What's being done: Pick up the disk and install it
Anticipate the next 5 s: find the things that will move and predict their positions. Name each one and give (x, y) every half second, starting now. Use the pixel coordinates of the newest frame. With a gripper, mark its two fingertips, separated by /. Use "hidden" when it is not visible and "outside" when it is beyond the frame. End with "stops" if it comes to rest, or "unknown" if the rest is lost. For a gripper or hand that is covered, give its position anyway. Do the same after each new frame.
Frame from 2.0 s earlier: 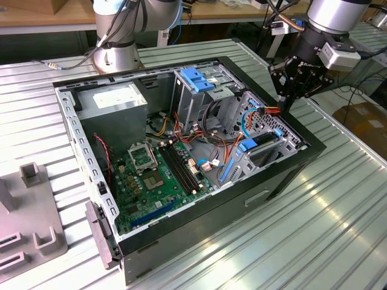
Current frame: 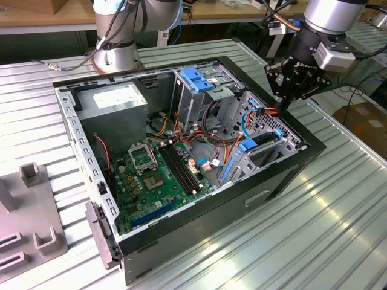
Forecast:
gripper: (279, 108)/(282, 108) (279, 108)/(282, 109) (279, 108)/(282, 109) (279, 109)/(282, 110) (280, 109)/(282, 110) (279, 110)/(282, 111) (277, 111)/(280, 112) (277, 112)/(280, 113) stops

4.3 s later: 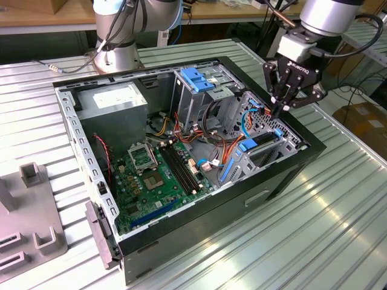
gripper: (276, 112)/(279, 114) (275, 113)/(278, 114) (275, 113)/(277, 115) (273, 114)/(275, 115) (271, 114)/(273, 116) (272, 117)/(274, 118) (271, 117)/(274, 119) (271, 119)/(274, 121) (271, 122)/(273, 124) stops

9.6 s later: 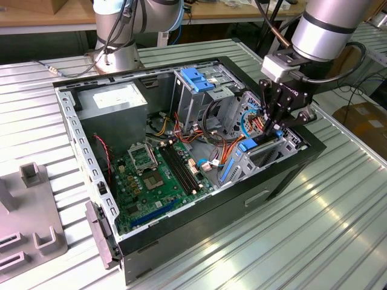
gripper: (269, 130)/(271, 132) (269, 130)/(271, 132) (270, 125)/(274, 129) (271, 126)/(273, 128) (272, 127)/(272, 127) (272, 127)/(272, 127) (272, 127)/(272, 127) (273, 126)/(273, 126) (274, 123)/(274, 123) (274, 122)/(274, 122) (278, 116)/(278, 116)

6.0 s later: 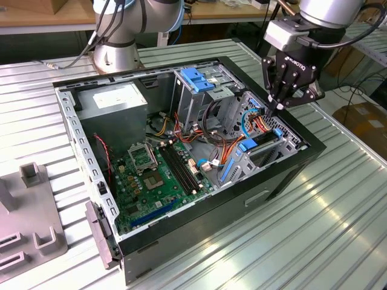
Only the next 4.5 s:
gripper: (273, 112)/(273, 112) (269, 109)/(269, 109) (267, 106)/(267, 106) (266, 106)/(266, 106) (265, 105)/(268, 107) stops

